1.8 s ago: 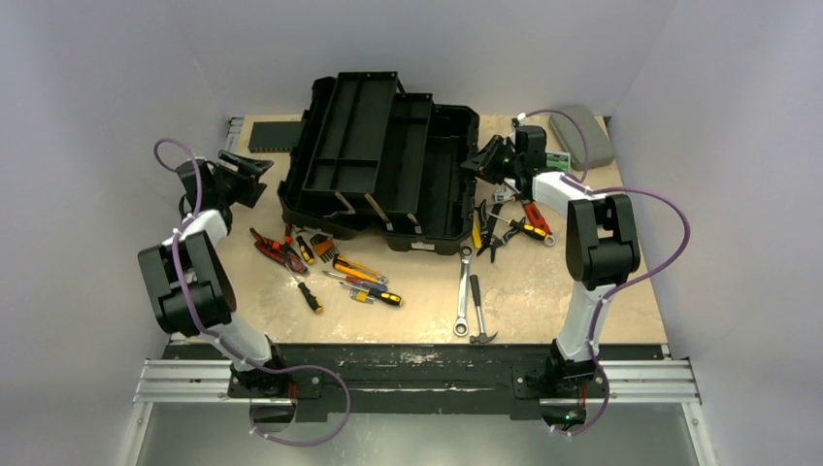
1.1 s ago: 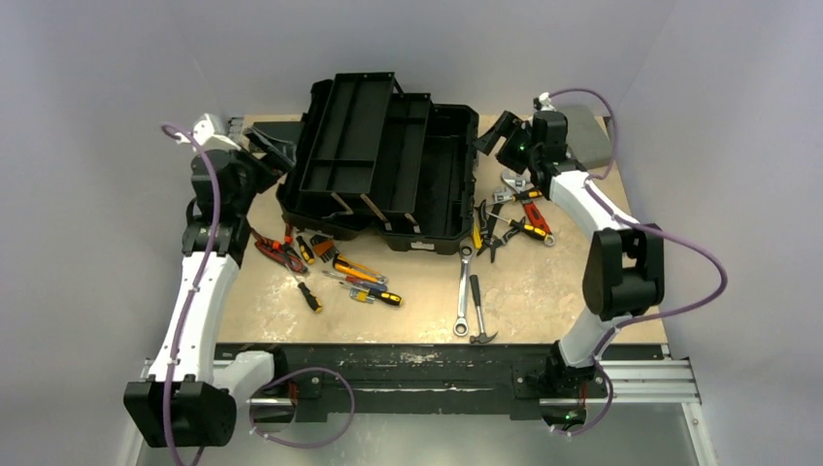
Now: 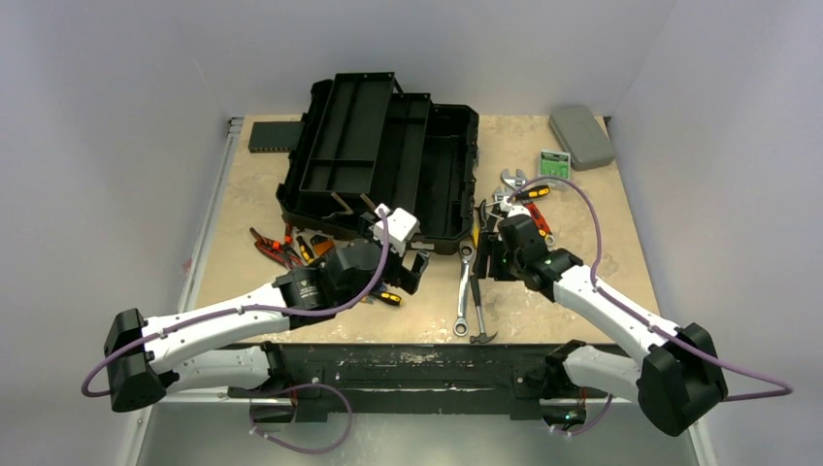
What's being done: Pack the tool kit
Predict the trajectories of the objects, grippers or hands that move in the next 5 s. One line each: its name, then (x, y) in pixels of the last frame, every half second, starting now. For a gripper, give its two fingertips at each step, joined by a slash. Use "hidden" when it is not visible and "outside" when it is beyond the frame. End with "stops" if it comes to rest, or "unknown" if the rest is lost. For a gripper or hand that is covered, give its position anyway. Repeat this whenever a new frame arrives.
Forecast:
claw hammer with black grip: (480, 310) (480, 310) (480, 310) (493, 290) (497, 261) (482, 222) (450, 176) (435, 162) (437, 180) (438, 189) (438, 189)
robot's left gripper: (390, 235)/(426, 260) (377, 249)/(412, 272) (387, 247)/(419, 271) (358, 214)/(382, 234) (341, 198)/(358, 215) (340, 199)/(357, 217) (352, 216)/(382, 229) (364, 238)/(398, 255) (379, 256)/(408, 280) (355, 279)/(389, 293) (321, 296)/(358, 282)
robot's right gripper: (476, 268)/(501, 269) (469, 297)/(493, 295) (475, 294)/(480, 293) (494, 273)/(497, 273) (505, 230)/(509, 230) (492, 204)/(495, 205) (449, 151)/(453, 152) (436, 143)/(440, 144) (440, 168)/(443, 168) (439, 163)/(462, 167) (460, 209)/(482, 207)

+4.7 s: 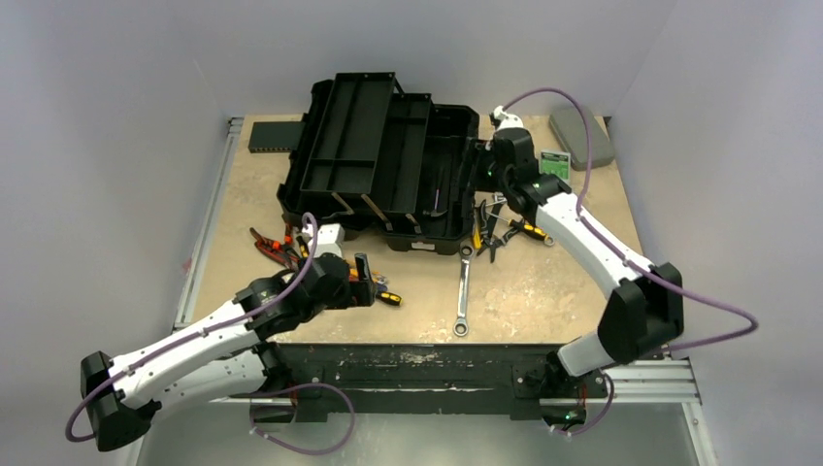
small black and yellow screwdriver: hidden (305, 293) (306, 293) (306, 292) (307, 292) hidden (319, 151) (359, 110) (366, 113) (361, 121) (350, 127)
robot's left gripper: (336, 288)/(375, 286) (300, 288)/(331, 268) (297, 301)/(317, 282) (306, 298)/(320, 284) (308, 297)/(312, 293) (281, 264)/(285, 260) (319, 171)/(326, 171) (358, 109)/(364, 111) (365, 123)/(370, 124) (353, 126)/(373, 127) (327, 115)/(367, 114)
robot's right gripper: (455, 173)/(478, 175) (467, 233)/(488, 229) (475, 252)/(495, 248) (476, 253)/(495, 250) (479, 251)/(498, 248) (477, 251)/(496, 248) (475, 253)/(493, 250) (474, 252)/(492, 249) (474, 253)/(491, 250) (473, 253)/(491, 250) (464, 263)/(484, 258)

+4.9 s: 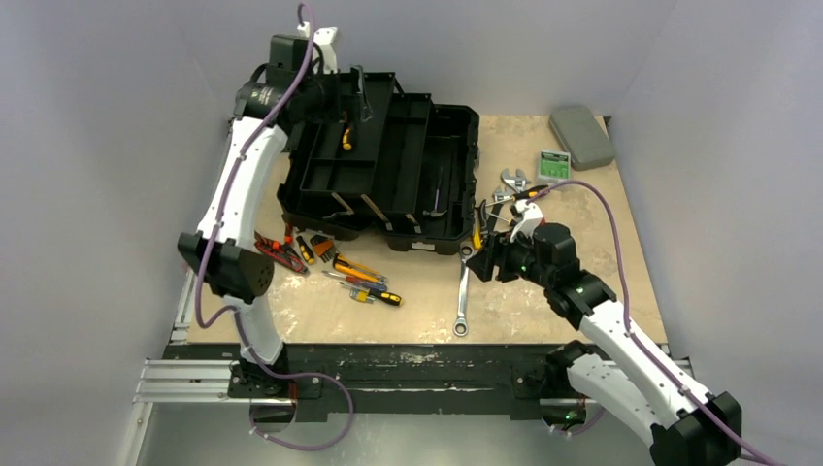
large black and yellow screwdriver: (373, 293) (373, 293) (373, 293) (372, 293) (371, 292) (373, 253) (401, 186) (405, 163) (398, 157) (392, 151) (392, 151)
robot's left gripper: (332, 112)/(370, 113) (299, 159)/(340, 152) (276, 213)/(315, 201) (253, 259)/(291, 239) (250, 268)/(287, 247) (266, 276)/(301, 256) (289, 286)/(320, 264) (287, 292)/(316, 267) (277, 298)/(306, 272) stops
robot's right gripper: (467, 261)/(487, 257) (427, 293)/(444, 277) (396, 308)/(412, 285) (385, 316)/(398, 295) (389, 304)/(391, 300) (386, 275)/(391, 269) (409, 205)/(418, 203) (402, 178)/(409, 180) (389, 170)/(396, 173) stops

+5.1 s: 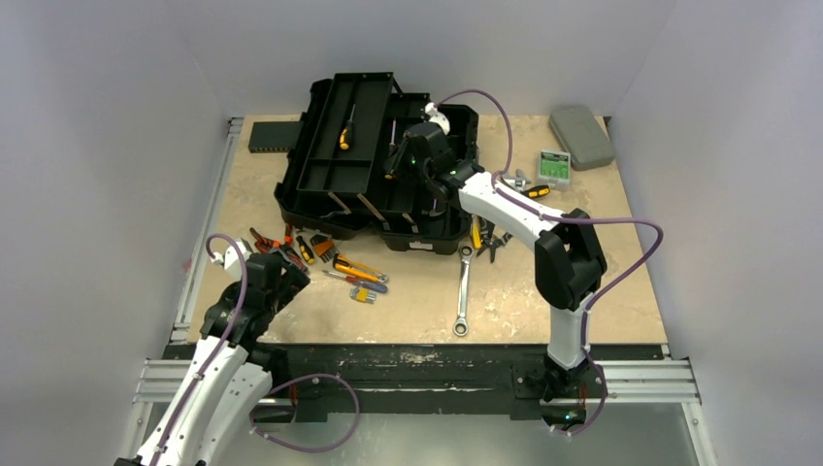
orange and black handled pliers: (276, 245) (276, 245) (276, 245) (276, 245) (276, 245) (276, 245) (276, 245) (277, 243) (276, 235) (265, 224) (274, 199)
robot's left gripper: (271, 301)/(301, 275) (271, 301)/(300, 275) (263, 296)/(288, 269) (254, 273)/(272, 248) (238, 263)/(252, 229) (246, 242)/(258, 217) (244, 237)/(253, 220) (252, 240)/(257, 231) (245, 235)/(247, 233) (231, 226)/(232, 223) (229, 198)/(231, 195)
robot's right gripper: (385, 165)/(392, 168) (377, 167)/(398, 175) (398, 181)/(419, 179) (430, 220)/(449, 211) (434, 227)/(451, 217) (430, 236)/(446, 226) stops

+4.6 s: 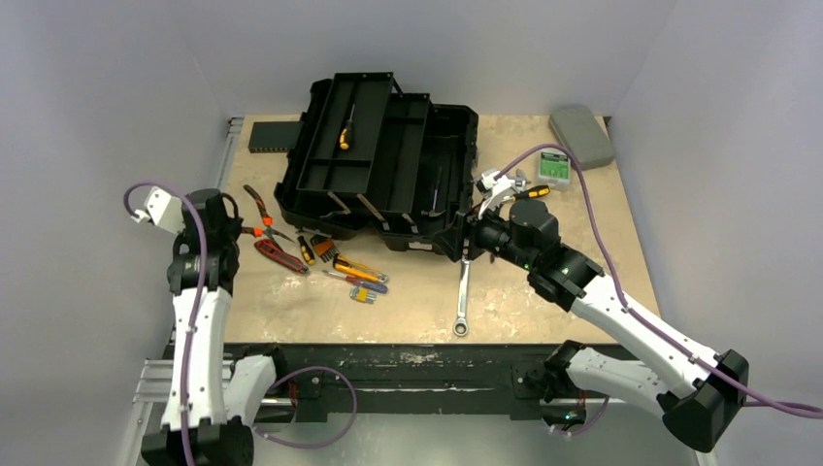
orange and black handled pliers: (262, 221) (279, 191) (351, 192) (396, 196) (416, 194) (440, 169) (450, 161) (438, 175) (428, 186) stops
robot's left gripper: (222, 225)/(224, 222) (247, 182)/(249, 180) (336, 164)/(337, 164) (373, 161)/(375, 161) (396, 168)/(398, 168) (375, 167)/(402, 174) (345, 208)/(377, 217) (355, 257)/(380, 264) (362, 251)/(385, 262) (378, 255)/(400, 270) (369, 256)/(393, 274)
robot's right gripper: (431, 235)/(448, 226) (436, 235)/(453, 227) (434, 229)/(451, 220) (411, 216)/(429, 200) (406, 203)/(410, 200) (437, 184)/(444, 184) (441, 170)/(447, 170) (430, 179)/(436, 181) (425, 164)/(440, 170) (475, 178)/(496, 181) (498, 237)/(529, 241)

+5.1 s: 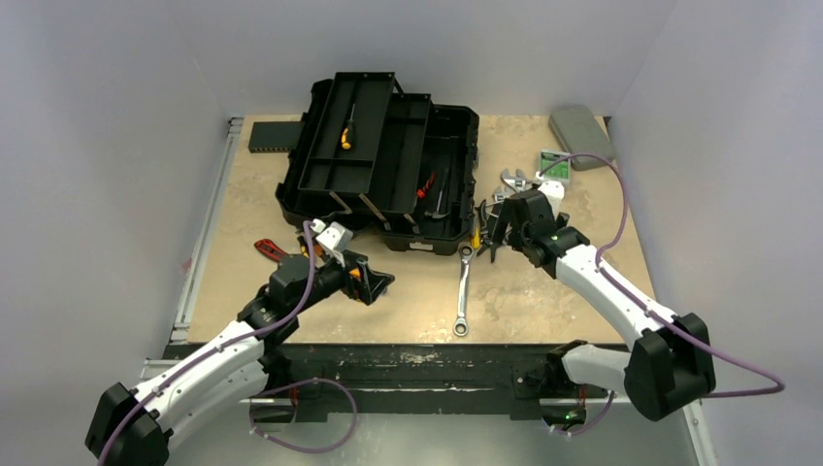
long black and yellow screwdriver: (519, 227) (519, 227) (519, 227) (528, 221) (547, 205) (519, 175) (454, 157) (420, 152) (407, 154) (404, 162) (404, 166)
robot's right gripper: (503, 231)/(540, 242) (526, 207)/(540, 241) (534, 219)/(533, 247) (548, 224)/(547, 233) (581, 200)/(583, 211) (543, 157)/(551, 162) (461, 135)/(468, 136) (418, 119)/(424, 120) (410, 132)/(417, 133) (410, 136)/(418, 137) (416, 140)/(437, 142)

